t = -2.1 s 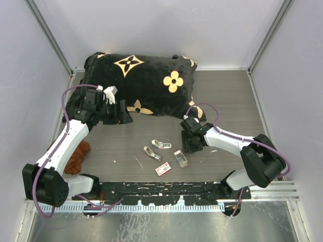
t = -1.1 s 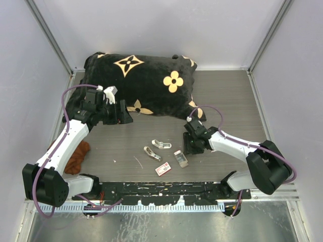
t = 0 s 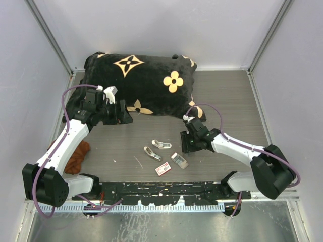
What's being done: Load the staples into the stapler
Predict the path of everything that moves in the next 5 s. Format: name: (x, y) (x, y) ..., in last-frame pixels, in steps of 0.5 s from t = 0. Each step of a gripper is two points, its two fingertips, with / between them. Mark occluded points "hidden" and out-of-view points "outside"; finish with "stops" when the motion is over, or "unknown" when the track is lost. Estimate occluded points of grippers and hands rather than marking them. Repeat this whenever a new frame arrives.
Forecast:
robot's left gripper: (119, 121)/(132, 120) (119, 121)/(132, 120) (119, 121)/(132, 120) (119, 121)/(132, 120) (131, 125)/(143, 125) (148, 139)/(157, 140) (154, 140)/(157, 140) (157, 137)/(159, 137) (160, 134)/(165, 135) (151, 126)/(162, 127) (129, 114)/(143, 114)
robot's right gripper: (183, 151)/(190, 149) (180, 154)/(187, 153) (181, 158)/(187, 156) (184, 157)/(187, 156) (184, 151)/(187, 151) (181, 145)/(183, 144) (181, 145)/(184, 144) (175, 147)/(177, 146) (171, 151)/(173, 150) (166, 148)/(168, 146) (167, 151)/(169, 150)

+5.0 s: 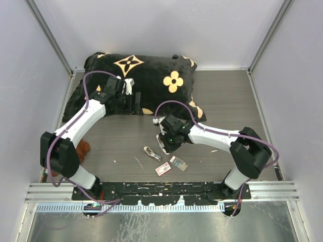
robot's left gripper: (129, 114)/(143, 114) (127, 113)/(142, 112) (127, 112)/(142, 112) (128, 112)/(142, 112) (128, 112)/(142, 112) (129, 113)/(143, 113) (149, 125)/(160, 126) (154, 134)/(164, 135) (159, 139)/(168, 141) (161, 147)/(170, 148) (158, 137)/(168, 141)
robot's right gripper: (167, 151)/(169, 150) (166, 149)/(168, 148) (166, 149)/(168, 148) (165, 150)/(167, 148) (165, 150)/(168, 148) (164, 150)/(170, 146) (170, 148)/(177, 145) (166, 150)/(171, 148) (167, 152)/(170, 151) stops

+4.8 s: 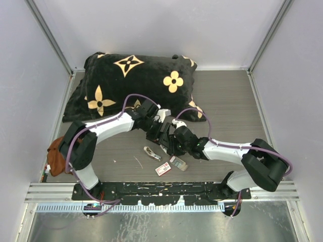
robot's left gripper: (161, 144)/(169, 147) (158, 134)/(168, 138) (158, 135)/(169, 138) (157, 132)/(168, 135) (162, 137)/(172, 139) (162, 140)/(172, 142) (161, 139)/(170, 144) (164, 141)/(173, 147) (139, 134)/(152, 137) (138, 149)/(150, 148) (140, 148)/(152, 146)
robot's right gripper: (167, 152)/(171, 151) (167, 152)/(171, 151) (167, 152)/(171, 151) (167, 152)/(171, 151) (167, 152)/(171, 151) (167, 152)/(171, 151) (167, 152)/(171, 151) (166, 152)/(171, 151) (165, 149)/(175, 145) (159, 158)/(165, 152) (156, 162)/(162, 155)

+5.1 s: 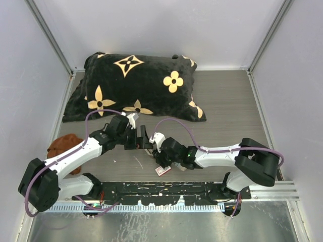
beige stapler: (152, 154) (152, 154) (153, 154) (153, 154) (154, 155) (154, 155) (153, 155) (150, 153) (149, 152) (148, 150) (148, 148)
robot's left gripper: (140, 147)/(152, 146) (144, 148)/(156, 147) (148, 147)/(157, 146) (153, 149)/(158, 148) (149, 148)/(157, 147) (137, 143)/(148, 140) (134, 150)/(145, 145) (140, 154)/(148, 147) (145, 151)/(149, 146) (146, 150)/(148, 147) (147, 149)/(149, 146)
robot's right gripper: (157, 161)/(161, 156) (156, 158)/(158, 156) (155, 158)/(157, 155) (155, 158)/(157, 155) (153, 162)/(160, 153) (154, 161)/(160, 152) (153, 159)/(156, 154) (149, 157)/(153, 152) (148, 156)/(151, 151) (147, 154)/(151, 150) (147, 152)/(156, 141)

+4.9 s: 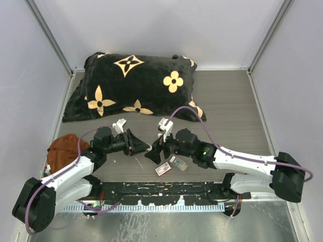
robot's left gripper: (147, 149)/(149, 146) (150, 147)/(150, 146) (149, 147)/(150, 146) (148, 146)/(150, 145) (140, 147)/(143, 145) (131, 146)/(142, 139) (131, 138)/(141, 134) (149, 133)/(155, 131) (162, 132)/(167, 131) (165, 140)/(170, 138) (159, 137)/(167, 136)
robot's right gripper: (146, 154)/(155, 142) (149, 161)/(154, 153) (149, 161)/(151, 159) (153, 149)/(160, 143) (162, 146)/(174, 140) (165, 147)/(178, 141) (168, 153)/(180, 147) (164, 152)/(172, 148) (164, 150)/(169, 148) (164, 150)/(168, 147) (162, 153)/(173, 146)

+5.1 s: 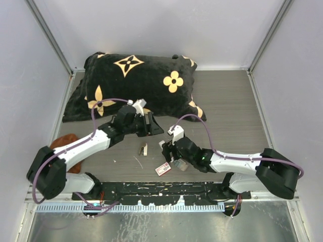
white stapler: (164, 146) hidden hidden (159, 144) (158, 142) (158, 143) stops
robot's left gripper: (153, 132)/(163, 131) (139, 138)/(150, 135) (143, 146)/(152, 141) (154, 145)/(159, 140) (156, 144)/(158, 142) (158, 145)/(160, 144) (158, 146)/(160, 146) (157, 140)/(160, 139) (156, 142)/(161, 141) (134, 131)/(148, 129) (81, 133)/(95, 123)
robot's right gripper: (163, 152)/(175, 144) (163, 149)/(169, 145) (162, 150)/(166, 147) (158, 148)/(161, 144) (158, 148)/(163, 143) (158, 150)/(165, 141) (157, 156)/(159, 154) (164, 143)/(175, 137) (176, 143)/(191, 140) (182, 140)/(197, 139) (221, 123)/(235, 131)

